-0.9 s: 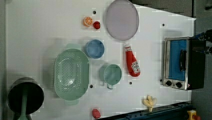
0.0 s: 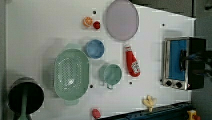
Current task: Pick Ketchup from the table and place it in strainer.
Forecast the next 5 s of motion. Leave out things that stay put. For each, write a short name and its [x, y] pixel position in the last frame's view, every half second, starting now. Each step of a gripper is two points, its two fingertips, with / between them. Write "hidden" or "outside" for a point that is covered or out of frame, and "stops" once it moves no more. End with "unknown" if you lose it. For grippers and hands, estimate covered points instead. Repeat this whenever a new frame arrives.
red ketchup bottle: [132, 62] [132, 62] [132, 62] [132, 62] [132, 62] [137, 62] [155, 57] [158, 51] [102, 71] [79, 78] [76, 77]
robot gripper: [183, 58]/[192, 72] [162, 59]/[175, 67] [142, 60]/[158, 62] [132, 63]/[147, 63] [126, 66]/[138, 65] [130, 67]/[141, 66] [147, 62]/[160, 63] [147, 58]/[165, 61] [92, 79]/[108, 82] [70, 85]/[85, 87] [69, 83]/[82, 84]

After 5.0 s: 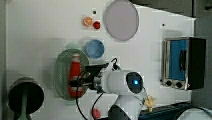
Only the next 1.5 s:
robot gripper: [69, 83]/[82, 84] [105, 70]/[115, 76] [140, 57]/[149, 68] [176, 44]/[183, 60]

